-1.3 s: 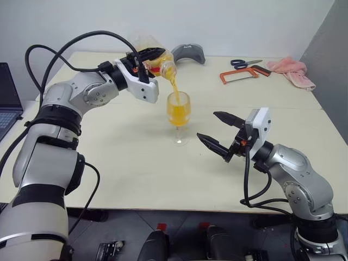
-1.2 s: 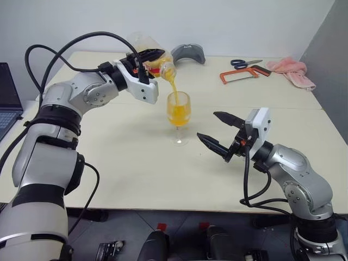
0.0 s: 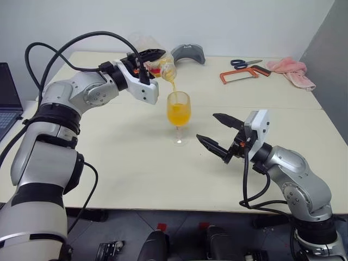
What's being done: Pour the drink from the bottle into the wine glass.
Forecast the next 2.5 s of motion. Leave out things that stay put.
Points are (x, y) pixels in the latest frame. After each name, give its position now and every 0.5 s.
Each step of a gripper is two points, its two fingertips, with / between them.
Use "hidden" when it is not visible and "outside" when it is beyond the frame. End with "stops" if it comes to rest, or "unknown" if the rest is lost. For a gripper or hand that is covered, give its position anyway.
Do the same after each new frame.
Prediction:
clear plastic bottle with red stripe: (152, 56) (155, 66) (123, 97) (107, 109) (101, 114) (101, 114)
left gripper: (166, 52)/(155, 75) (165, 58)/(153, 79) (131, 89)/(112, 94) (116, 102)/(94, 104) (110, 116)/(87, 116) (107, 133)/(80, 131)
right gripper: (213, 114)/(196, 135) (214, 113)/(197, 134) (197, 125)/(184, 150) (185, 127)/(173, 152) (185, 131)/(172, 155) (199, 144)/(185, 162)

